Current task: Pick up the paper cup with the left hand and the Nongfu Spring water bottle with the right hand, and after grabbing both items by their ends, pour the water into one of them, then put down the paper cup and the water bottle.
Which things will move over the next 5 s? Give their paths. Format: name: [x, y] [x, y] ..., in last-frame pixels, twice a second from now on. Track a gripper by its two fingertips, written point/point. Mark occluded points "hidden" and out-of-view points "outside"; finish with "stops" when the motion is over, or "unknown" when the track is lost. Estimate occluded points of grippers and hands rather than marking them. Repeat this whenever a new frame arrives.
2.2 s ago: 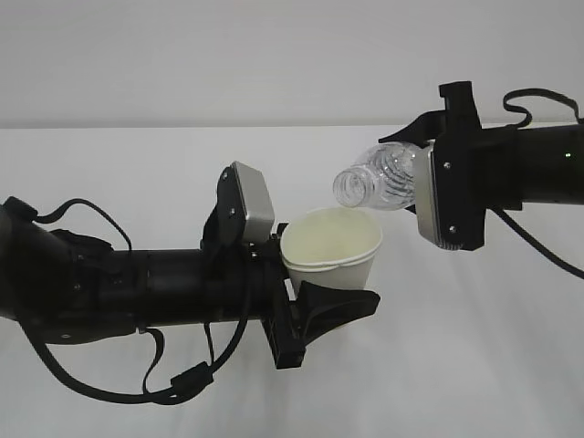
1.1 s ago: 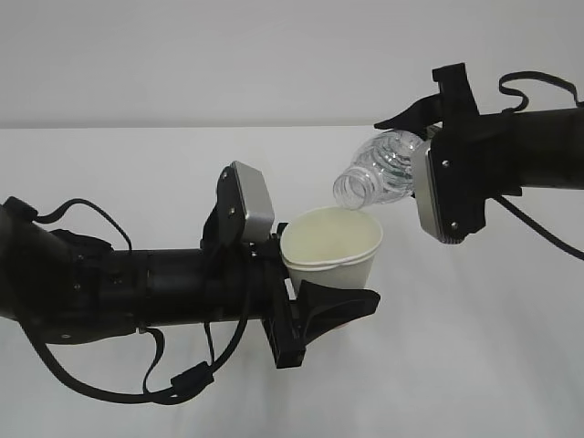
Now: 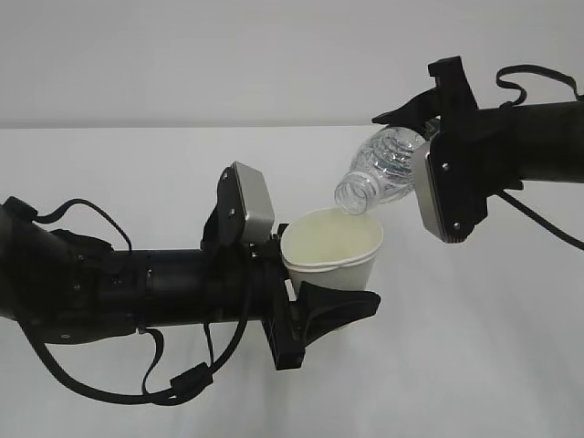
clear water bottle with green label: [394, 162] [393, 156] [392, 154] [392, 155] [392, 155] [392, 156] [391, 155] [391, 155] [391, 154] [390, 147] [390, 147]
robot's right gripper: [390, 169]/[379, 124] [389, 160]/[378, 115] [390, 160]/[378, 115] [390, 160]/[377, 115] [391, 159]/[377, 116] [391, 159]/[377, 115] [390, 159]/[377, 115] [389, 158]/[376, 115] [389, 152]/[375, 108] stops

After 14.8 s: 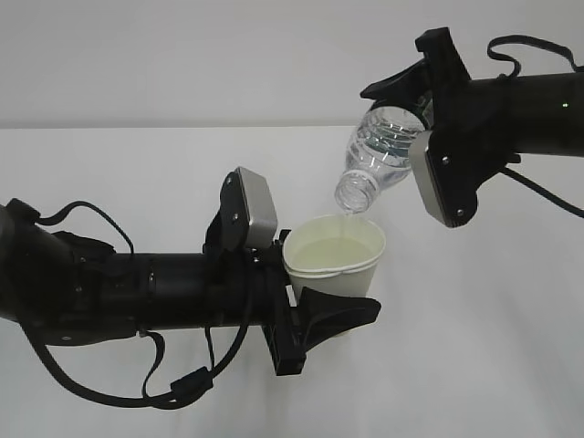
clear water bottle with green label: [385, 142] [383, 144] [382, 129] [384, 103] [395, 71] [411, 37] [429, 28] [448, 33] [461, 36] [476, 51] [488, 70]
robot's right gripper: [383, 140]/[368, 97] [378, 147]/[366, 101] [366, 146]/[362, 95] [365, 134]/[369, 82] [364, 110]/[379, 58] [374, 80]/[402, 36] [395, 72]/[429, 39] [411, 80]/[446, 58] [421, 76]/[458, 59] [445, 87]/[483, 76] [454, 109]/[491, 97]

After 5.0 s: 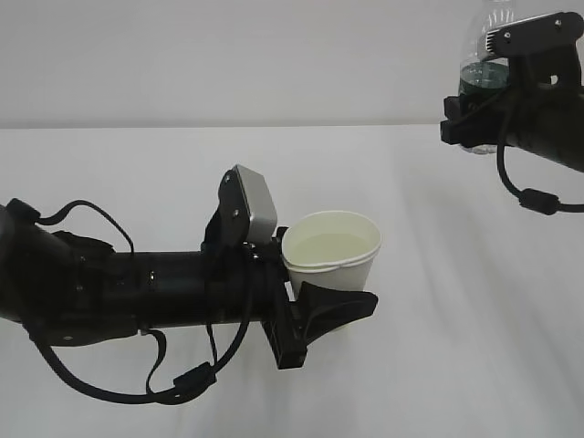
clear water bottle with green label: [488, 70] [517, 88] [510, 120] [500, 143] [493, 155] [490, 161] [485, 182] [482, 188] stops
robot's right gripper: [454, 109]/[491, 97] [479, 125]/[518, 116] [471, 154]/[509, 147] [462, 171]/[498, 166] [455, 181]/[490, 175] [452, 186]/[487, 180] [449, 204]/[482, 199] [445, 212]/[479, 206] [438, 213]/[485, 206] [445, 223]/[494, 216] [456, 217]/[509, 209]

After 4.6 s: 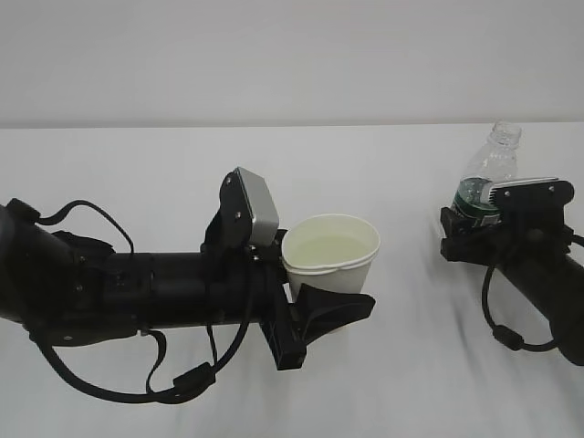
white paper cup: [330, 270] [326, 260] [322, 250] [299, 218] [232, 181] [187, 166] [143, 151] [125, 164] [115, 186] [114, 206] [114, 207]
robot's left gripper: [351, 267]/[370, 301] [350, 267]/[369, 301] [341, 247]/[362, 277] [314, 217]/[339, 240] [247, 184]/[271, 200] [197, 166]/[222, 178] [156, 156]/[183, 164] [124, 162]/[151, 166] [123, 191]/[149, 196] [123, 213]/[150, 218] [120, 212]/[153, 218]
robot's right gripper: [446, 219]/[496, 212] [457, 216]/[511, 208] [477, 205]/[535, 197] [499, 198]/[562, 188] [507, 195]/[570, 185] [508, 184]/[570, 173] [514, 177]/[576, 165] [510, 181]/[571, 169] [504, 191]/[562, 179] [501, 194]/[558, 180] [496, 199]/[553, 185]

